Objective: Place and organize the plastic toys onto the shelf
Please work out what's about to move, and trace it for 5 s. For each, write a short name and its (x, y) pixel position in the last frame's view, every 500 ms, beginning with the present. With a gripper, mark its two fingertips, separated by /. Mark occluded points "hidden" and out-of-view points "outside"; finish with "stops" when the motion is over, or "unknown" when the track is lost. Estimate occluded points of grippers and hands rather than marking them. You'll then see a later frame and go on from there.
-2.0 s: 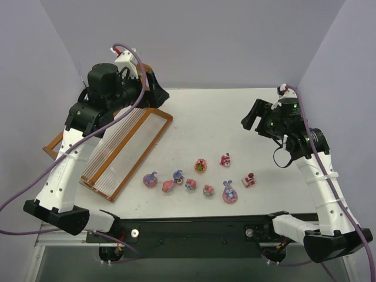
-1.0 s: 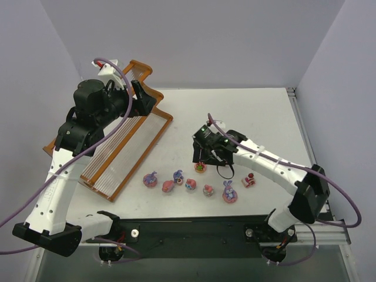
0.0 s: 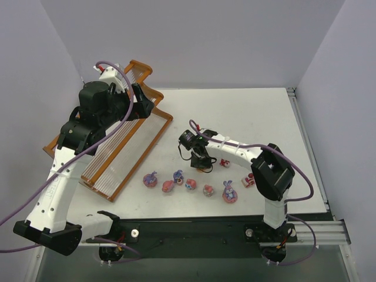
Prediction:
round strawberry tart toy: (200, 166) (200, 166) hidden hidden (115, 173) hidden hidden hidden hidden hidden (116, 176)
robot's left gripper: (132, 106)/(154, 104) (132, 106)/(153, 104) (128, 104)/(150, 102) (114, 97)/(138, 94) (124, 97)/(146, 100) (129, 97)/(151, 105) (127, 98)/(150, 105) (126, 99)/(149, 105) (126, 100)/(149, 106) (124, 96)/(148, 102) (121, 95)/(146, 102)
robot's right gripper: (198, 168)/(203, 168) (198, 167)/(203, 167) (171, 150)/(176, 149) (142, 168)/(146, 165) (119, 176)/(123, 172) (118, 180)/(121, 176) (115, 181)/(118, 177) (116, 181)/(119, 176) (113, 182)/(121, 174) (114, 178)/(125, 166) (181, 152)/(196, 146)

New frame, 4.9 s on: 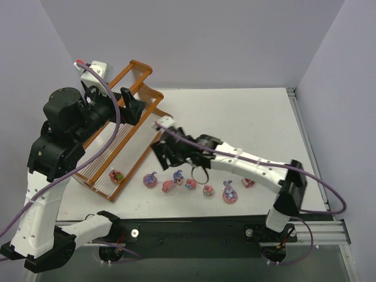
robot's left gripper: (121, 95)/(146, 102) (133, 98)/(156, 104) (135, 99)/(158, 105) (135, 99)/(158, 105) (135, 99)/(158, 105) (135, 100)/(158, 106) (129, 105)/(153, 109) (119, 107)/(143, 109) (115, 103)/(140, 104) stops
robot's right gripper: (161, 161)/(175, 152) (224, 161)/(239, 159) (220, 160)/(233, 159) (219, 160)/(228, 158) (219, 160)/(229, 158) (221, 161)/(227, 160) (181, 139)/(187, 137) (143, 150)/(149, 147) (137, 152)/(142, 148) stops

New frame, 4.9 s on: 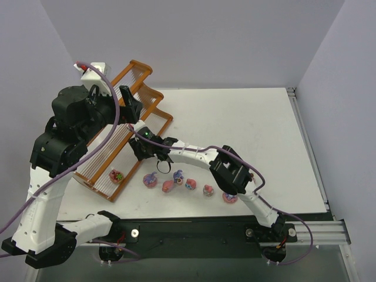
robot's right gripper: (135, 154)/(140, 150) (133, 153)/(139, 149) (133, 152)/(138, 149) (132, 151)/(137, 148) (131, 150)/(136, 147) (132, 152)/(139, 147) (132, 151)/(139, 147) (133, 153)/(140, 149) (141, 154)/(146, 151) (150, 144)/(150, 144) (140, 140)/(140, 140)

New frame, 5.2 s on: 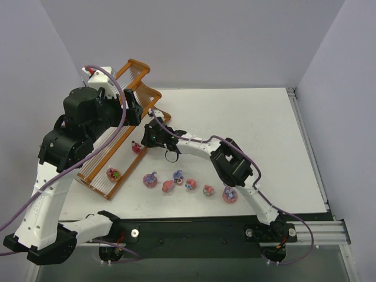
pink and white cake slice toy: hidden hidden hidden hidden hidden hidden (248, 180) (248, 180) (247, 180) (239, 173) (190, 147)
robot's left gripper: (118, 107)/(143, 108) (118, 108)/(143, 108) (118, 108)/(143, 108) (118, 109)/(143, 110) (118, 111)/(142, 111) (118, 111)/(142, 111) (121, 111)/(145, 113) (129, 111)/(152, 113) (129, 111)/(152, 114) (127, 113)/(150, 115) (123, 113)/(147, 116)
robot's right gripper: (142, 142)/(142, 142) (142, 143)/(142, 143) (140, 145)/(140, 145) (139, 146)/(139, 146) (141, 147)/(141, 147) (156, 142)/(161, 142) (225, 154)/(240, 156) (241, 173)/(255, 176) (244, 176)/(255, 178) (238, 170)/(241, 171) (186, 146)/(189, 146)

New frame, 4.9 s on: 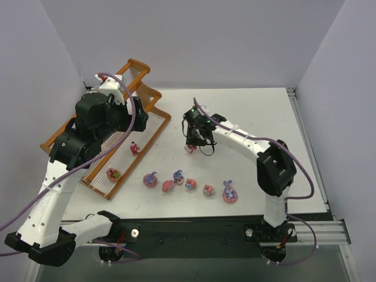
pink and white cake slice toy: (191, 147) (184, 150) (181, 152) hidden (180, 152) (180, 151) (173, 143) (160, 134) (151, 131) (148, 130) (148, 131)
robot's left gripper: (124, 113)/(148, 115) (120, 114)/(144, 116) (119, 114)/(143, 115) (120, 115)/(145, 116) (121, 115)/(145, 116) (120, 116)/(144, 117) (118, 117)/(143, 118) (113, 119)/(138, 119) (111, 121)/(136, 121) (110, 123)/(135, 122) (110, 124)/(135, 124)
robot's right gripper: (190, 144)/(193, 144) (179, 149)/(184, 149) (173, 148)/(184, 147) (180, 152)/(186, 148) (178, 149)/(183, 144) (176, 150)/(181, 145) (173, 147)/(177, 143) (154, 126)/(158, 123) (148, 129)/(152, 126) (145, 129)/(149, 125) (145, 131)/(149, 127)

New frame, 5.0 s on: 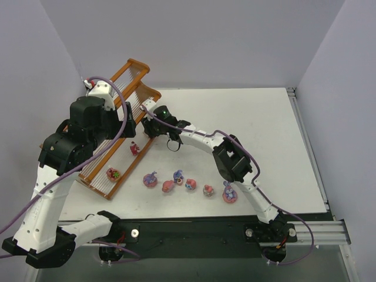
robot's left gripper: (110, 124)/(135, 124) (110, 124)/(135, 124) (110, 126)/(135, 125) (109, 126)/(135, 125) (107, 125)/(133, 124) (100, 129)/(126, 126) (113, 137)/(136, 136) (143, 170)/(159, 172) (148, 172)/(158, 173) (148, 173)/(158, 174) (148, 175)/(154, 175)
robot's right gripper: (145, 131)/(149, 127) (145, 132)/(149, 128) (145, 132)/(149, 127) (144, 132)/(151, 125) (151, 135)/(158, 127) (158, 125)/(167, 121) (173, 162)/(181, 156) (189, 161)/(198, 158) (195, 161)/(203, 158) (198, 160)/(206, 157) (199, 159)/(207, 157)

